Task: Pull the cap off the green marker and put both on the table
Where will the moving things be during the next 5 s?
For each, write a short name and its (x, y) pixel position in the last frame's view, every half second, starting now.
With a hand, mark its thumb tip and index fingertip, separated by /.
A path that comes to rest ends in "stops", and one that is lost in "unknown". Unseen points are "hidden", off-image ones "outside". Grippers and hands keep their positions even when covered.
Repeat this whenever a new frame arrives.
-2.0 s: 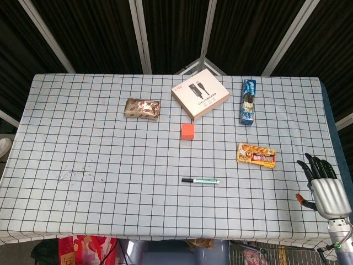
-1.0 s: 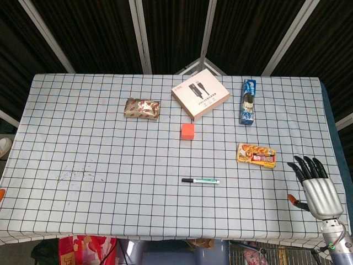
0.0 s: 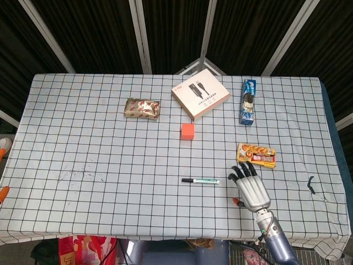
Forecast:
green and white marker body: (205, 181) (205, 181) (205, 181) (205, 181) (205, 182) (205, 182) (205, 182) (205, 182) (207, 181) (199, 179) (181, 177)
black marker cap: (188, 181) (188, 181) (188, 181) (188, 181) (188, 180) (187, 180) (187, 180) (187, 182) (188, 181) (179, 180) (160, 178)
left robot hand: (7, 188)/(4, 150) (4, 185)/(1, 148) (1, 184)/(0, 147) (0, 184)/(0, 148) (1, 183)/(0, 147) (1, 183)/(0, 147) (1, 183)/(0, 147) (2, 183)/(0, 147) (13, 183)/(12, 147) (44, 182)/(45, 149) (65, 183)/(69, 155)
right robot hand: (234, 199)/(229, 178) (217, 199)/(213, 179) (211, 189)/(208, 175) (212, 188)/(210, 176) (213, 187)/(212, 179) (212, 187)/(211, 180) (211, 186)/(210, 180) (211, 185)/(211, 179) (212, 184)/(212, 178) (205, 182)/(205, 176) (188, 179)/(188, 173)

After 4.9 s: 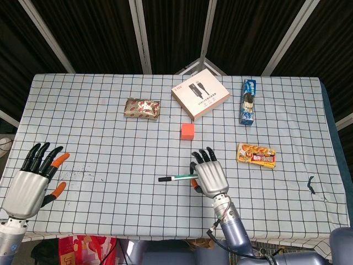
green and white marker body: (185, 177) (163, 176) (155, 173) (158, 163) (157, 157) (152, 161) (149, 163) stops
black marker cap: (165, 179) (141, 176) (132, 175) (136, 164) (134, 157) (130, 161) (127, 165) (125, 164) (125, 167) stops
left robot hand: (65, 183)/(68, 155) (67, 182)/(72, 156) (76, 184)/(82, 163) (80, 183)/(86, 163) (85, 179)/(90, 161) (90, 173)/(94, 157) (95, 170)/(98, 157) (99, 169)/(102, 156) (104, 170)/(107, 160) (111, 171)/(113, 161) (116, 170)/(117, 162)
right robot hand: (192, 179)/(192, 173) (171, 179)/(170, 173) (163, 176)/(162, 169) (166, 166)/(165, 159) (165, 160)/(164, 154) (160, 163)/(159, 157) (157, 165)/(156, 159) stops

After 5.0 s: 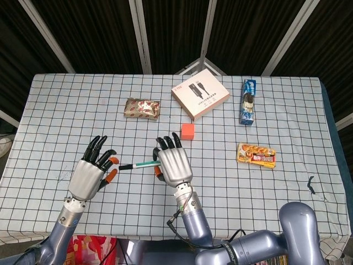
black marker cap: (126, 167) (126, 165) (126, 167) (126, 166) (126, 166) (126, 163) (127, 163) (128, 162) stops
left robot hand: (116, 170)/(117, 162) (119, 168)/(121, 162) (121, 168)/(124, 161) (123, 168)/(125, 163) (124, 168)/(125, 163) (123, 166)/(123, 162) (123, 166)/(122, 162) (123, 165)/(123, 160) stops

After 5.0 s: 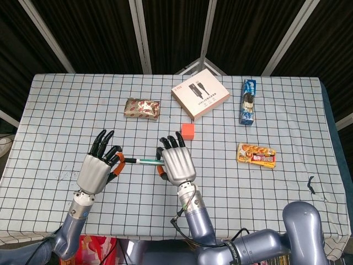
green and white marker body: (152, 162) (153, 162) (153, 162) (153, 162) (156, 162) (165, 158) (176, 166) (179, 170) (182, 171) (187, 173) (188, 174)
black marker cap: (129, 161) (131, 162) (131, 163) (131, 163) (124, 163) (106, 162) (100, 164) (122, 170) (135, 174) stops
left robot hand: (123, 163)/(122, 159) (123, 163)/(127, 154) (126, 165)/(127, 159) (126, 165)/(127, 161) (120, 165)/(120, 160) (102, 165)/(103, 159) (96, 165)/(96, 160) (105, 170)/(109, 158) (102, 167)/(105, 145) (79, 164)/(81, 136) (55, 167)/(56, 137)
right robot hand: (159, 166)/(158, 160) (161, 165)/(160, 159) (161, 165)/(160, 159) (161, 165)/(160, 159) (165, 164)/(165, 158) (175, 162)/(174, 156) (184, 169)/(184, 164) (188, 174)/(188, 168) (190, 174)/(190, 169) (199, 180)/(198, 154) (225, 171)/(226, 138)

